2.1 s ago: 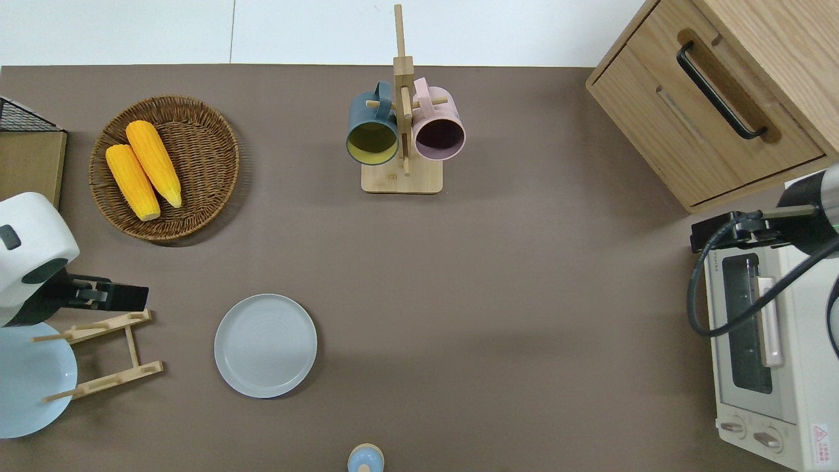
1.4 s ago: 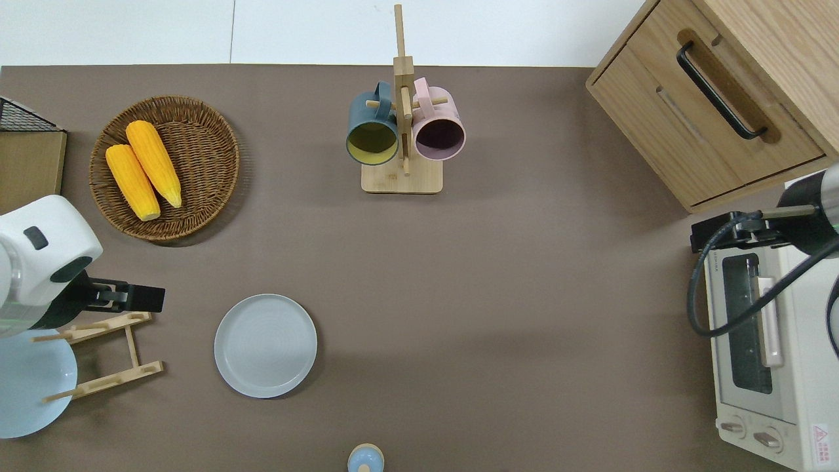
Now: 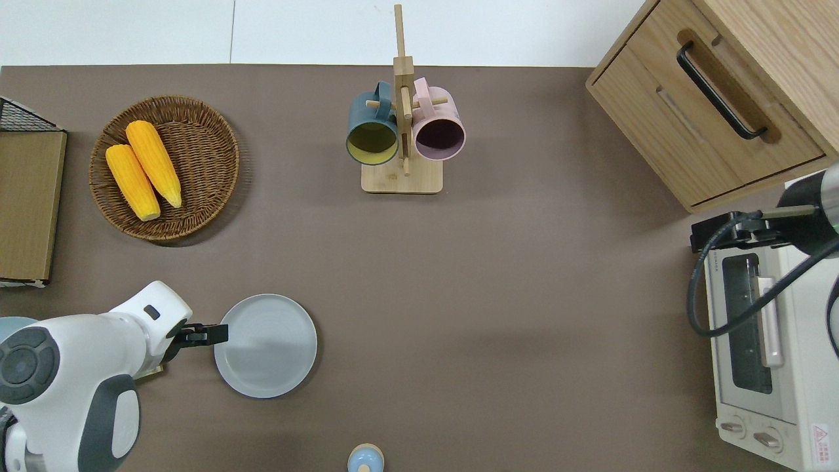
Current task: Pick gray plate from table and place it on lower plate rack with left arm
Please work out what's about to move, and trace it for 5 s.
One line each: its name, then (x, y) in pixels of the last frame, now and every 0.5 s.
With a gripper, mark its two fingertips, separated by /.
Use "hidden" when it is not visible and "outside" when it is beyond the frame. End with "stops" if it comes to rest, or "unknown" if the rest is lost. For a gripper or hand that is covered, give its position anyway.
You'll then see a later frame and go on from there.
gray plate: (266, 345) (266, 345) (266, 345) (267, 341) (278, 329) (277, 330) (272, 331) (258, 334) (242, 338) (211, 345) (172, 353)
robot's left gripper: (221, 330)/(171, 333) (237, 325)/(190, 327) (238, 325)/(197, 327) (234, 324)/(228, 324) (233, 324)/(233, 324) (231, 327)/(230, 327) (222, 328)/(221, 328) (204, 330)/(203, 330) (178, 333)/(177, 333) (165, 336)/(165, 336) (113, 344)/(112, 344)

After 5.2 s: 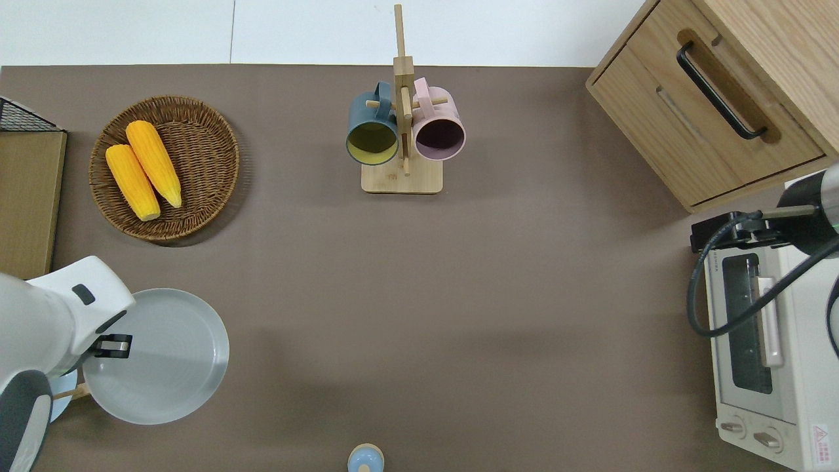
gray plate: (156, 357) (101, 369) (68, 372) (62, 371) (64, 364) (72, 357) (81, 355) (80, 355) (79, 354) hidden hidden
robot's left gripper: (87, 349)/(86, 349) (31, 361)/(29, 361) outside outside outside (7, 358)/(6, 358) (12, 355)/(11, 355) (10, 354)/(9, 354) (3, 353)/(2, 353) (17, 355)/(16, 355) (22, 354)/(20, 354)

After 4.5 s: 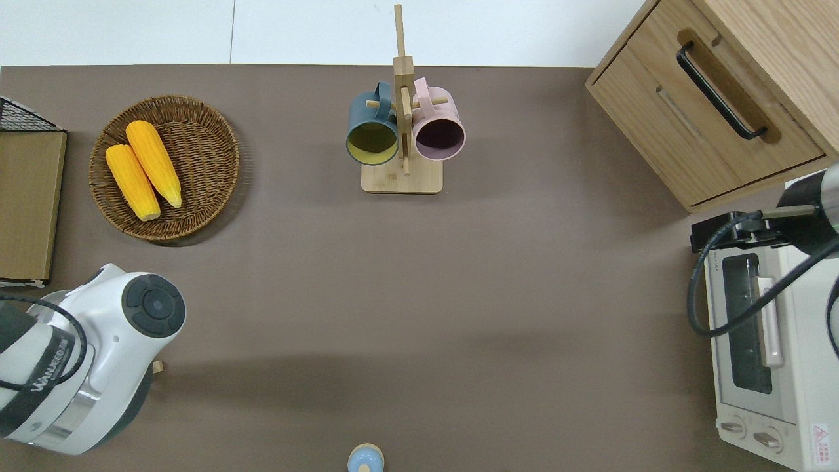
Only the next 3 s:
robot's left gripper: (18, 355)/(17, 355) (22, 354)/(21, 354) (45, 351)/(4, 357) (61, 341)/outside (65, 325)/outside (91, 309)/(5, 316) (147, 308)/(69, 316)

